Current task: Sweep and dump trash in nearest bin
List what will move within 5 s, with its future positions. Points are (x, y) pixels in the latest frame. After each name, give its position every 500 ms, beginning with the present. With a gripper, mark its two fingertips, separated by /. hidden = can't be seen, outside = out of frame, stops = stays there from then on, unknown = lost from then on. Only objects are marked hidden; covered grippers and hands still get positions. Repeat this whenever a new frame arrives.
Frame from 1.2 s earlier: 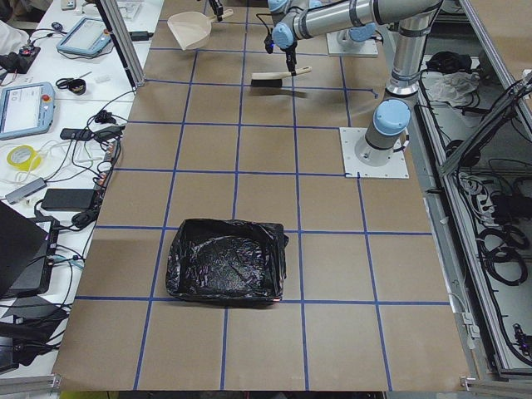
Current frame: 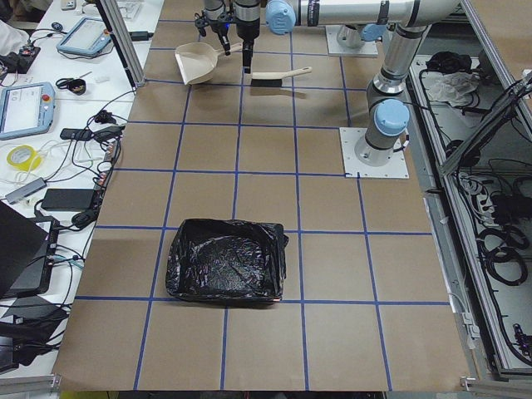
beige dustpan: (199, 61) (204, 66) (209, 72) (212, 75) stops
robot's left gripper: (248, 74)/(250, 59) (249, 73)/(253, 58) (251, 73)/(256, 58) (255, 72)/(259, 56) (255, 71)/(260, 56) (256, 71)/(260, 56) (256, 71)/(260, 56) (256, 71)/(261, 56) (257, 69)/(261, 52) (251, 68)/(256, 52) (246, 75)/(250, 60)
robot's right gripper: (230, 57)/(228, 53) (234, 66)/(233, 62) (237, 65)/(236, 61) (241, 68)/(240, 64) (242, 70)/(241, 66) (242, 71)/(241, 67) (241, 72)/(241, 68) (241, 73)/(241, 69) (240, 74)/(240, 64) (233, 57)/(234, 46) (228, 22)/(231, 10)

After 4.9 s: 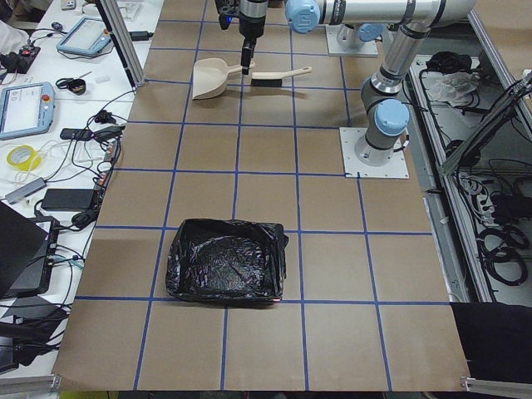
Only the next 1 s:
robot's right gripper: (227, 26)/(231, 14) outside outside

